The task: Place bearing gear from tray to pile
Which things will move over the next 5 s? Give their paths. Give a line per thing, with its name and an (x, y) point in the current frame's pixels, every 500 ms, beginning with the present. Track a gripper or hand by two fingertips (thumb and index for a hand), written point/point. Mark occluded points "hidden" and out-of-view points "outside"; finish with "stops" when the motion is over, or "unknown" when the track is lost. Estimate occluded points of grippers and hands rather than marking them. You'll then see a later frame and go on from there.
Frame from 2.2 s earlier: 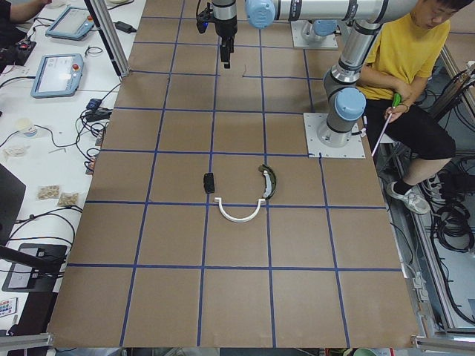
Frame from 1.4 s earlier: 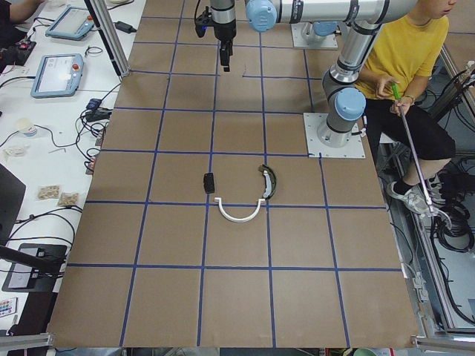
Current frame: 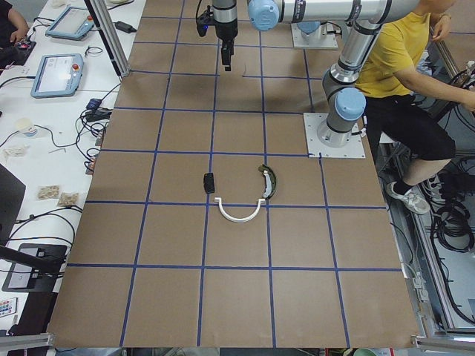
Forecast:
hand of person in yellow on the left: outside outside outside (474, 110)/(471, 118) (473, 109)/(469, 117) (471, 108)/(467, 116) (470, 107)/(466, 116) (470, 106)/(465, 115) (471, 105)/(466, 113) (472, 103)/(466, 111) (472, 100)/(467, 108)
robot's right gripper: outside outside outside outside outside outside outside outside outside outside (206, 7)/(207, 4)

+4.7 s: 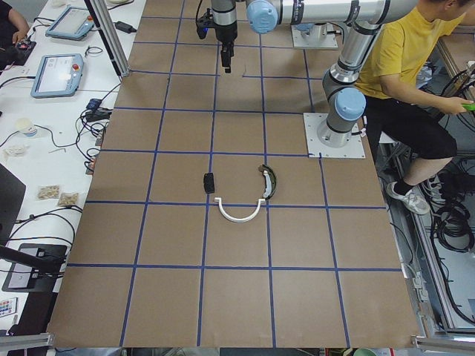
small black bearing gear: hidden hidden hidden hidden hidden (218, 86) (218, 86) (218, 86) (218, 86) (213, 89) (205, 92)
hand of person in yellow on the left: (472, 102)/(466, 111) (473, 99)/(467, 107) (473, 95)/(469, 104) (474, 93)/(470, 102) outside outside outside outside outside outside outside
robot's left gripper: (228, 73)/(231, 58) (228, 74)/(231, 59) (228, 74)/(231, 59) (228, 76)/(230, 61) (224, 79)/(226, 64) (218, 76)/(221, 62) (217, 83)/(221, 70) (216, 88)/(221, 77) (216, 91)/(220, 80) (217, 91)/(220, 84) (215, 88)/(216, 85)
robot's right gripper: outside (204, 21)/(205, 18) (214, 66)/(215, 63) (220, 83)/(221, 79) (209, 66)/(212, 57) (203, 10)/(205, 1) outside outside outside outside outside

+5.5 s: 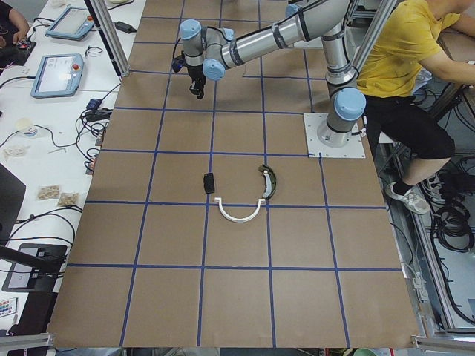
small black bearing gear: (198, 95) (205, 125) (212, 156) (218, 180) (225, 188) (228, 188) (231, 187) stops
small black bearing gear: hidden hidden hidden (210, 23) (217, 60) (220, 70) (222, 79) hidden hidden (223, 82) (222, 83)
hand of person in yellow on the left: outside outside outside outside outside outside (448, 121)/(438, 128) (431, 127)/(421, 132) (410, 132)/(401, 138) (391, 136)/(384, 142) (392, 134)/(384, 140)
hand of person in yellow on the right: outside outside outside outside outside outside (450, 47)/(448, 57) (426, 83)/(424, 92) (405, 109)/(403, 119) (393, 117)/(392, 130) (392, 119)/(392, 132)
robot's left gripper: (200, 100)/(202, 97) (196, 137)/(197, 133) (208, 164)/(209, 159) (222, 182)/(223, 177) (228, 188)/(229, 183) (231, 189)/(232, 182) (230, 189)/(232, 170) (205, 146)/(209, 129) (210, 96)/(212, 82) (218, 83)/(221, 71) (220, 89)/(223, 77)
robot's right gripper: outside outside outside (208, 24)/(209, 22) (219, 67)/(220, 65) (224, 77)/(225, 73) (212, 45)/(214, 36) outside outside outside outside

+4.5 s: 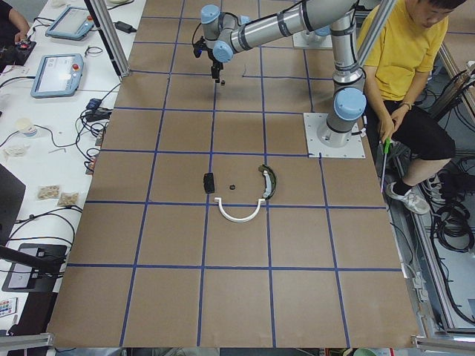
small black bearing gear: (223, 82) (222, 83) (222, 83) (216, 87) (206, 93) (198, 110) (195, 147) hidden hidden hidden hidden
robot's left gripper: (218, 83)/(221, 71) (220, 89)/(223, 78) (221, 91)/(224, 81) (222, 88)/(223, 85) (216, 88)/(217, 84) (196, 112)/(198, 108) (194, 150)/(197, 145) (219, 184)/(221, 178) (232, 187)/(233, 181) (230, 180)/(231, 174) (231, 181)/(232, 175)

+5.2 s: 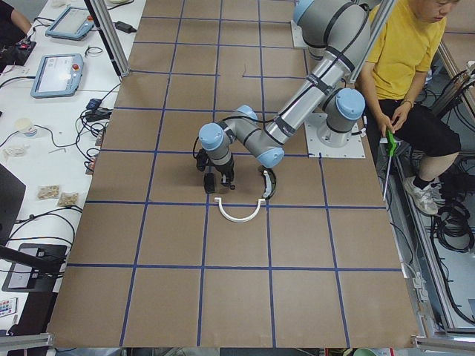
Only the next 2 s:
robot's left gripper: (232, 181)/(232, 175) (233, 184)/(234, 173) (225, 179)/(228, 160) (207, 129)/(212, 112) (213, 81)/(216, 66)

